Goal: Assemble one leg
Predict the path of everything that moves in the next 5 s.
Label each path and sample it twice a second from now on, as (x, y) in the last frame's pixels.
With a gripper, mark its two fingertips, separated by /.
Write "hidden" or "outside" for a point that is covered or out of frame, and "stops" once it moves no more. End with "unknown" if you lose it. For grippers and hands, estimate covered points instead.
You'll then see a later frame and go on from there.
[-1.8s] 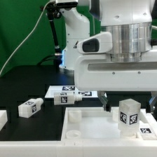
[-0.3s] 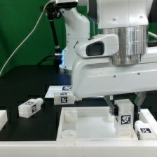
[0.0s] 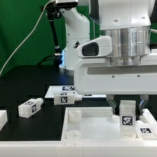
gripper: (121, 114)/(135, 114) (120, 113)/(132, 116) (115, 111)/(137, 117) (108, 112)/(141, 113) (111, 113)/(144, 110) (113, 115)/(140, 108) (120, 114)/(133, 111) (120, 113)/(134, 112) (122, 112)/(136, 114) (124, 111)/(135, 115) (122, 104)/(152, 110)

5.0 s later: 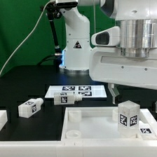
gripper: (122, 104)/(152, 110) (118, 106)/(151, 108) (114, 109)/(144, 106) (117, 109)/(137, 107) (121, 109)/(134, 107) (121, 107)/(135, 109) (124, 106)/(135, 110) (119, 105)/(139, 112) (114, 107)/(147, 110) (114, 109)/(145, 108) (116, 112)/(142, 107)

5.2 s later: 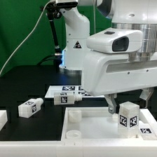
gripper: (118, 112)/(139, 107) (123, 111)/(134, 109) (123, 108)/(138, 110) (124, 108)/(136, 112) (120, 107)/(139, 114) (116, 106)/(148, 113) (113, 109)/(145, 110) (115, 111)/(142, 108) (122, 111)/(134, 109) (122, 110)/(136, 110) (121, 108)/(135, 111)

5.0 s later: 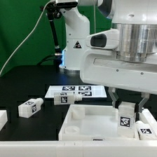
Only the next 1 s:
white table leg with tags: (126, 120) (122, 118) (123, 118)
gripper: (121, 108)/(135, 111) (117, 106)/(128, 110) (108, 87)/(135, 93)

